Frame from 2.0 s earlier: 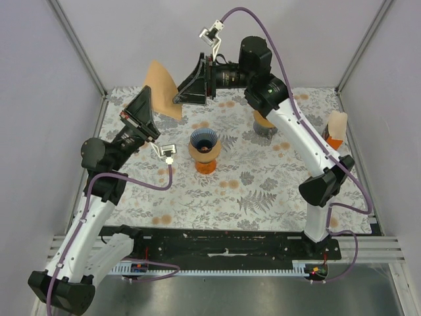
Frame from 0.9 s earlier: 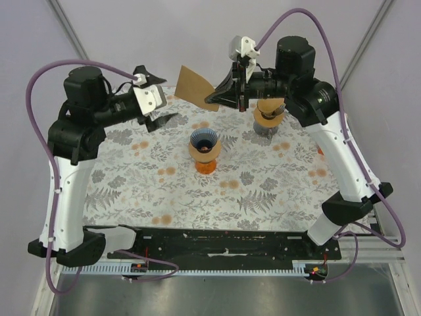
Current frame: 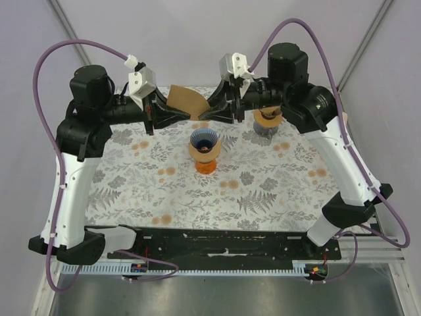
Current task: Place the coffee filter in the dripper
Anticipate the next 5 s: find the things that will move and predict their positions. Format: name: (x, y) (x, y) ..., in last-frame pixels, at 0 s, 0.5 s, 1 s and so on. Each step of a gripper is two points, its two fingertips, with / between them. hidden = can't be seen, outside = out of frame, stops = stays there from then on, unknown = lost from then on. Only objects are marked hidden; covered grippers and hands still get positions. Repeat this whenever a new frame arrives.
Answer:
brown paper coffee filter: (187, 103) (182, 112) (181, 116) (180, 116) (180, 115) (179, 111) (179, 111) (180, 113) (180, 113) (179, 115) (179, 117)
robot's left gripper: (190, 115)/(190, 115) (183, 121)/(183, 121) stops
robot's right gripper: (199, 117)/(198, 109) (222, 115)/(222, 103) (207, 112)/(206, 106) (204, 114)/(204, 114) (204, 116)/(204, 116) (201, 111)/(201, 108) (202, 111)/(202, 111) (203, 108)/(203, 108) (202, 111)/(202, 111) (202, 107)/(202, 107) (201, 110)/(201, 110)

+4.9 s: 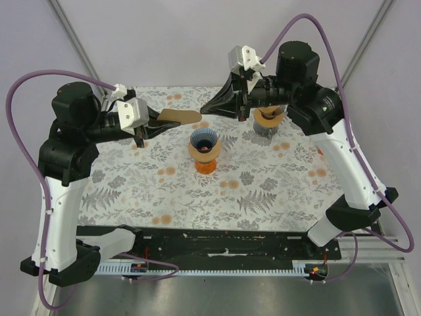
brown paper coffee filter: (179, 117) (179, 118) (178, 119) (176, 123) (171, 128) (173, 126) (173, 119) (180, 110) (189, 114) (194, 118) (192, 121)
robot's left gripper: (180, 122)/(180, 122) (180, 122)/(180, 122) (180, 121)/(180, 121) (180, 122)/(180, 122) (167, 121)/(167, 121) (166, 111)/(166, 111) (164, 108)/(164, 108) (157, 98)/(162, 115) (176, 108)/(184, 133) (175, 101)/(185, 129) (191, 119)/(192, 125)
robot's right gripper: (201, 110)/(201, 110) (201, 113)/(201, 113) (202, 121)/(202, 120) (201, 128)/(200, 123) (205, 123)/(206, 102) (179, 111)/(186, 100) (175, 115)/(175, 115) (195, 94)/(195, 94) (197, 114)/(197, 114) (197, 124)/(197, 124) (199, 119)/(199, 119)

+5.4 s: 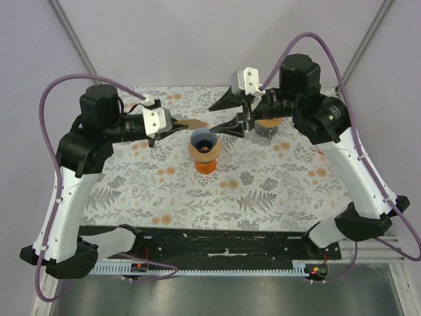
brown paper coffee filter: (190, 124) (202, 111) (206, 102) (196, 112) (195, 117) (197, 123) (195, 131) (193, 135) (193, 135) (193, 134) (190, 130)
robot's left gripper: (189, 125)/(189, 125) (205, 110)/(205, 110) (202, 100)/(202, 100) (193, 119)/(193, 119) (199, 117)/(199, 117) (203, 129)/(203, 129) (198, 134)/(198, 134) stops
robot's right gripper: (210, 130)/(208, 110) (233, 145)/(233, 121) (233, 142)/(234, 119) (225, 144)/(224, 123) (218, 127)/(218, 108) (225, 143)/(224, 125) (215, 148)/(215, 137) (209, 139)/(208, 132) (205, 137)/(205, 135) (203, 140)/(203, 140) (195, 132)/(195, 132)

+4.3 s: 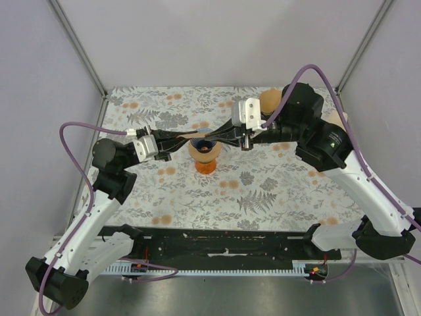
brown paper coffee filter: (193, 136) (191, 132) (194, 128) (192, 129) (192, 132) (195, 134) (195, 135) (195, 134) (199, 114) (203, 95) (207, 88)
robot's left gripper: (198, 132)/(198, 132) (198, 133)/(198, 133) (198, 133)/(198, 133) (198, 133)/(198, 133) (198, 135)/(198, 135) (199, 139)/(199, 139) (199, 140)/(199, 140) (198, 139)/(198, 139) (198, 138)/(198, 138) (183, 111)/(191, 126) (181, 96)/(188, 108)
robot's right gripper: (205, 137)/(205, 137) (197, 138)/(197, 138) (196, 118)/(196, 118) (190, 125)/(190, 125) (193, 130)/(193, 130) (194, 130)/(194, 124) (192, 135)/(192, 127) (192, 139)/(192, 135) (193, 137)/(193, 137) (217, 92)/(217, 92) (217, 99)/(217, 99)

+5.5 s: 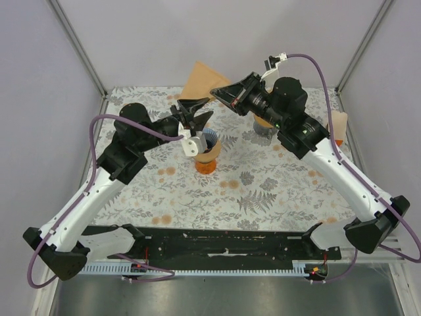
brown paper coffee filter: (203, 83) (205, 82) (205, 79) (202, 74) (200, 70) (203, 75) (201, 73) (199, 70) (202, 70) (204, 71) (204, 78)
robot's left gripper: (210, 99)/(213, 110) (204, 93)/(206, 100) (204, 85)/(206, 91) (200, 79)/(200, 79) (197, 78)/(197, 78) (198, 84)/(198, 84) (195, 73)/(195, 73) (195, 71)/(195, 71) (195, 68)/(195, 68) (197, 71)/(197, 71) (190, 62)/(190, 62)
robot's right gripper: (213, 91)/(213, 91) (215, 92)/(215, 92) (212, 91)/(212, 91) (211, 87)/(213, 90) (207, 85)/(220, 88) (198, 77)/(211, 80) (200, 76)/(210, 78) (197, 80)/(205, 82) (199, 86)/(209, 87) (199, 75)/(203, 76) (204, 79)/(204, 79)

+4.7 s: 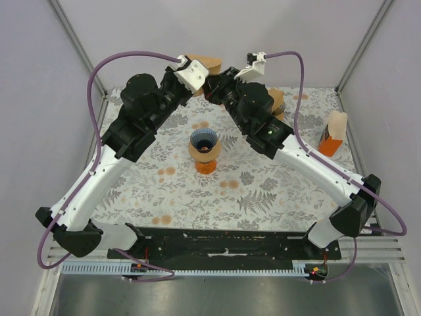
brown paper coffee filter: (204, 72) (205, 85) (213, 97) (203, 124) (203, 127) (202, 129) (202, 132) (203, 134) (203, 134) (203, 134) (202, 138)
robot's left gripper: (195, 69)/(195, 69) (191, 62)/(191, 62) (195, 86)/(202, 92) (196, 112)/(197, 113) (192, 121)/(192, 121) (191, 127)/(191, 127) (194, 132)/(194, 132) (193, 137)/(193, 137) (194, 137)/(194, 137) (194, 137)/(195, 137) (188, 126)/(196, 129)
robot's right gripper: (200, 75)/(200, 75) (207, 81)/(207, 81) (220, 97)/(220, 97) (208, 126)/(208, 126) (212, 129)/(212, 129) (212, 132)/(212, 132) (212, 132)/(212, 132) (211, 134)/(216, 133) (205, 121)/(205, 121) (202, 139)/(202, 139) (200, 141)/(200, 141)

